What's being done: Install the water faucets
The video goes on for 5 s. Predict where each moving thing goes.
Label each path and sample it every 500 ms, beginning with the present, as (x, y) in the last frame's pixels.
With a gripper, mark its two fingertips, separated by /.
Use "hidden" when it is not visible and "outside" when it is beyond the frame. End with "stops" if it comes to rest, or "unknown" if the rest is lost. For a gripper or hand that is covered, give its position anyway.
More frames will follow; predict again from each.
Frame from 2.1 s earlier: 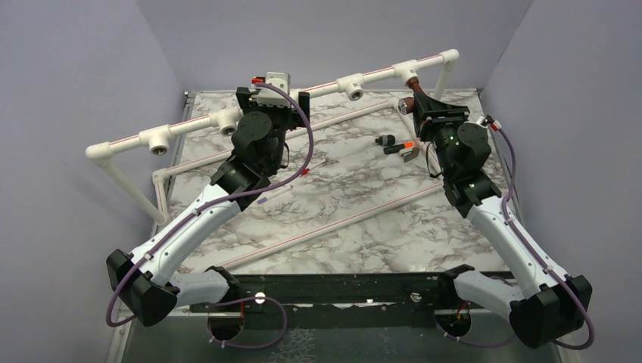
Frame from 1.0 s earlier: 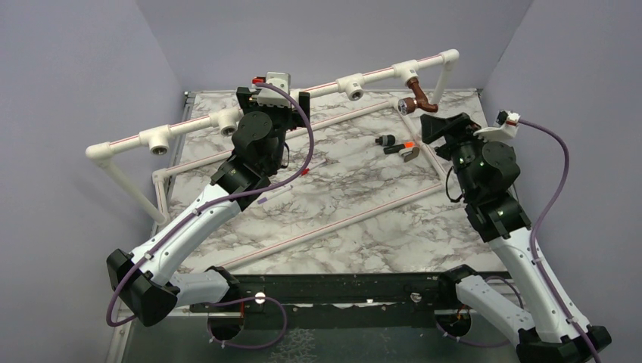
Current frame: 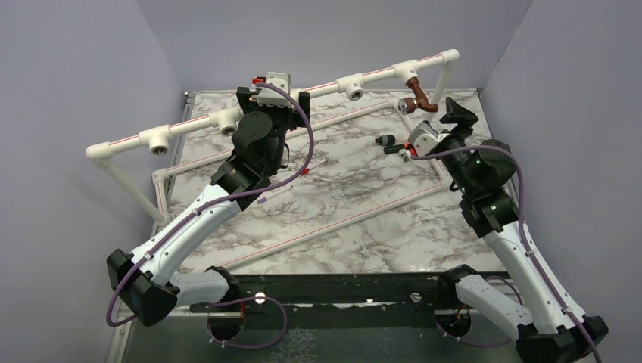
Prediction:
robot's right gripper: (425, 119)/(447, 98) (418, 110)/(430, 92) (415, 100)/(419, 94) (415, 99)/(421, 95) (417, 95)/(424, 95) (422, 94)/(423, 100) (426, 95)/(425, 102) (435, 100)/(434, 122) (431, 115)/(457, 121) (431, 132)/(456, 111) (433, 110)/(446, 92)

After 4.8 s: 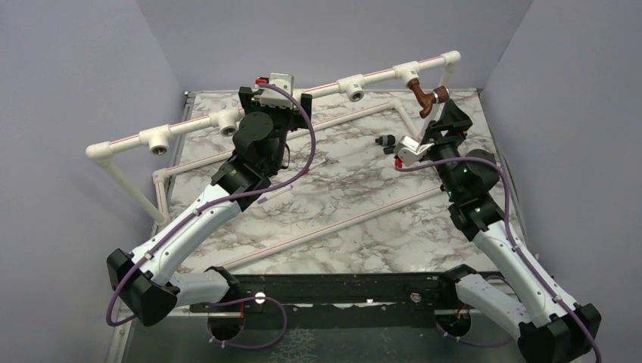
robot's right gripper: (432, 119)/(448, 99) (428, 106)/(436, 91) (427, 97)/(429, 94) (421, 100)/(427, 96) (418, 97)/(427, 97) (419, 93)/(429, 96) (417, 80)/(443, 80) (421, 91)/(456, 82) (408, 100)/(438, 90) (414, 100)/(430, 95) (416, 98)/(425, 95)

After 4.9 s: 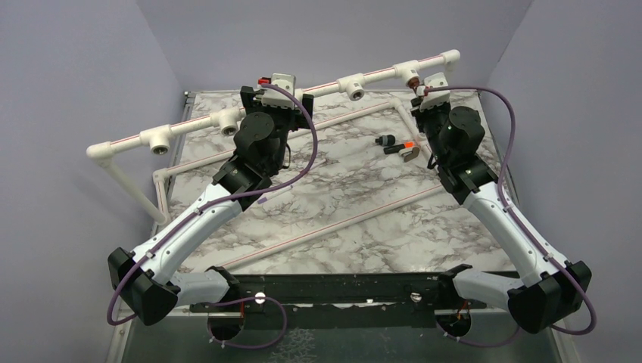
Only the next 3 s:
robot's left gripper: (265, 90)/(303, 95) (265, 90)/(303, 95) (266, 91)/(303, 95) (266, 90)/(304, 94) (272, 85)/(310, 92) (262, 68)/(303, 80) (286, 102)/(316, 130)
robot's right gripper: (417, 98)/(425, 95) (413, 96)/(424, 95) (413, 97)/(428, 95) (415, 101)/(451, 95) (428, 127)/(465, 123) (413, 163)/(445, 160) (421, 173)/(449, 175)

